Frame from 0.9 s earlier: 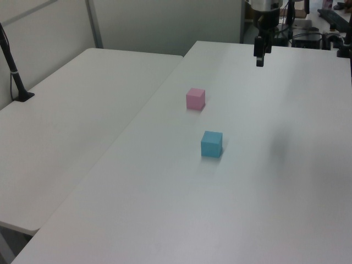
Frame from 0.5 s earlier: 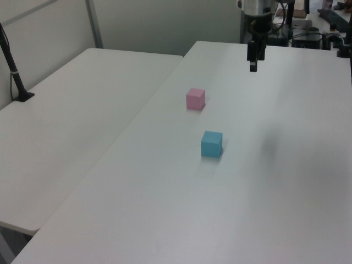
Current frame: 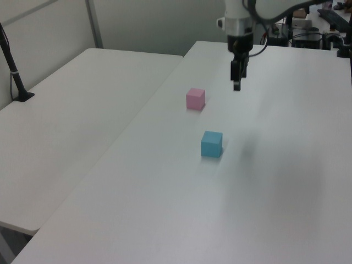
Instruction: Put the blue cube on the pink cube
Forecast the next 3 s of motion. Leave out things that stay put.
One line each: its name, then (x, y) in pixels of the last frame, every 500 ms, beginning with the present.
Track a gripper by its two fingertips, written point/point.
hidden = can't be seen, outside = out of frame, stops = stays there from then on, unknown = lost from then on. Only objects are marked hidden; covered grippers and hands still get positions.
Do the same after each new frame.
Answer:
blue cube: (212, 144) (212, 144) (210, 144) (204, 107) (207, 81) (200, 83) (195, 85)
gripper: (243, 79)/(237, 91) (222, 124)/(219, 139) (214, 137)/(210, 152) (205, 101)/(200, 109) (212, 71)/(206, 78) (203, 78)/(197, 86) (199, 80)/(193, 88)

